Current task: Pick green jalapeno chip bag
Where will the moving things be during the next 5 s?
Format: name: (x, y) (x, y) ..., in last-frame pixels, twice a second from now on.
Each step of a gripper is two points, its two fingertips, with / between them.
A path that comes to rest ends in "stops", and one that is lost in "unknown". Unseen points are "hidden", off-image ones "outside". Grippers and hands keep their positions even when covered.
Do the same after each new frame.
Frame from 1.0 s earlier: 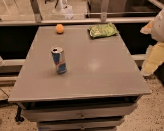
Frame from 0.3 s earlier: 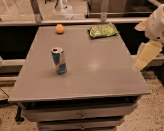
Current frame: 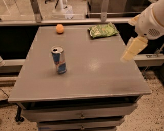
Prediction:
robot gripper with yellow fingers: (122, 60)/(129, 22) (110, 50)/(122, 18) (101, 43)/(116, 18) (95, 40)/(110, 20) (90, 39)/(104, 22) (88, 40)/(101, 25) (89, 39)/(99, 27) (91, 37)/(98, 29) (94, 35)/(96, 31) (95, 32)/(97, 29) (97, 30)/(99, 26)

